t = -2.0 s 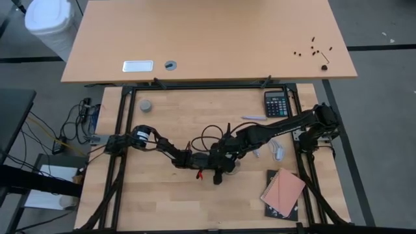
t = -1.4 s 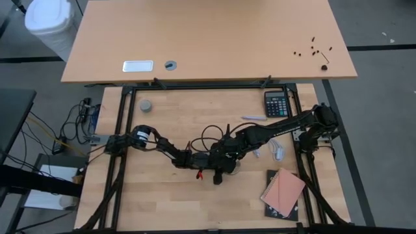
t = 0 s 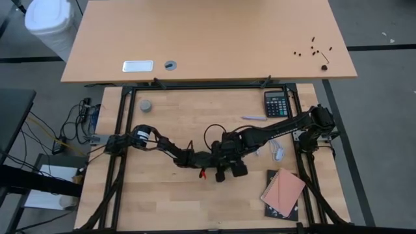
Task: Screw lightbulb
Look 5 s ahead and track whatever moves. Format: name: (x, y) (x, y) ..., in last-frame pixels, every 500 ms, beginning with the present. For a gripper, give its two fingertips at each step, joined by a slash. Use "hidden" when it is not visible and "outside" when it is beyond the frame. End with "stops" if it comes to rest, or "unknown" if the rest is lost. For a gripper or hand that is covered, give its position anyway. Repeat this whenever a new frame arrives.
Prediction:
robot's right gripper: (231, 164)/(228, 153) (235, 162)/(226, 155) (236, 161)/(225, 157) (238, 167)/(225, 156) (236, 170)/(231, 153) (229, 166)/(237, 152) (232, 163)/(241, 150) (247, 152)/(249, 136) (243, 166)/(245, 149) (241, 171)/(246, 155) (232, 165)/(237, 150)

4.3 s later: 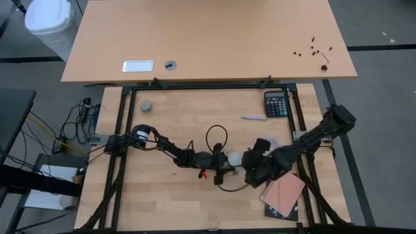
robot's right gripper: (245, 168)/(250, 152) (234, 166)/(240, 151) (236, 161)/(243, 147) (239, 169)/(243, 154) (231, 164)/(237, 149) (246, 152)/(254, 139) (236, 165)/(240, 150) (236, 163)/(240, 147) (237, 165)/(242, 151) (233, 164)/(238, 149) (244, 152)/(252, 139)

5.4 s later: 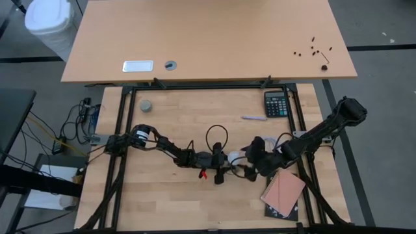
robot's right gripper: (237, 165)/(241, 150) (242, 153)/(250, 139) (235, 166)/(239, 150) (243, 150)/(252, 137) (233, 166)/(237, 151) (240, 154)/(248, 140) (235, 164)/(239, 149) (242, 157)/(248, 143) (238, 165)/(243, 150) (234, 166)/(242, 153) (230, 165)/(240, 153)

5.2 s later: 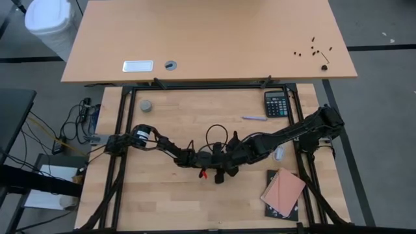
robot's right gripper: (229, 164)/(240, 153) (229, 163)/(236, 154) (230, 165)/(235, 155) (236, 167)/(231, 156) (237, 166)/(229, 157) (235, 170)/(229, 156) (233, 170)/(234, 154) (231, 169)/(239, 156) (227, 167)/(237, 155) stops

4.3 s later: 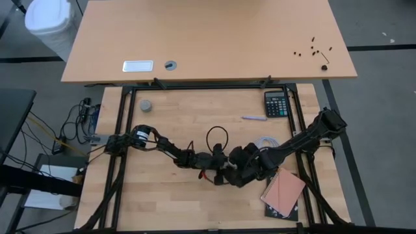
robot's right gripper: (227, 167)/(236, 155) (226, 165)/(235, 154) (227, 163)/(234, 155) (228, 164)/(233, 155) (229, 165)/(233, 155) (231, 165)/(232, 155) (235, 168)/(231, 159) (240, 165)/(236, 155) (248, 173)/(246, 158) (240, 171)/(243, 157) (233, 168)/(238, 154)

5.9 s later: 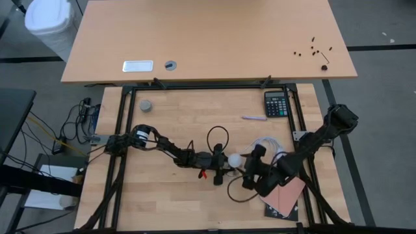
white lightbulb: (234, 161) (244, 150) (254, 138) (248, 125) (241, 125) (235, 133) (229, 136) (220, 139) (213, 143) (207, 146) (202, 149)
robot's left gripper: (234, 163)/(234, 171) (234, 163)/(234, 171) (234, 163)/(234, 171) (235, 162)/(235, 172) (230, 160)/(230, 172) (223, 158)/(224, 170) (209, 151)/(212, 162) (199, 153)/(203, 163) (193, 154)/(196, 164) stops
robot's right gripper: (237, 168)/(241, 156) (239, 159)/(245, 148) (245, 158)/(250, 148) (251, 149)/(258, 142) (258, 142)/(265, 136) (250, 136)/(257, 130) (238, 139)/(242, 133) (224, 144)/(226, 136) (212, 143)/(213, 135) (210, 147)/(210, 139) (205, 150)/(204, 142)

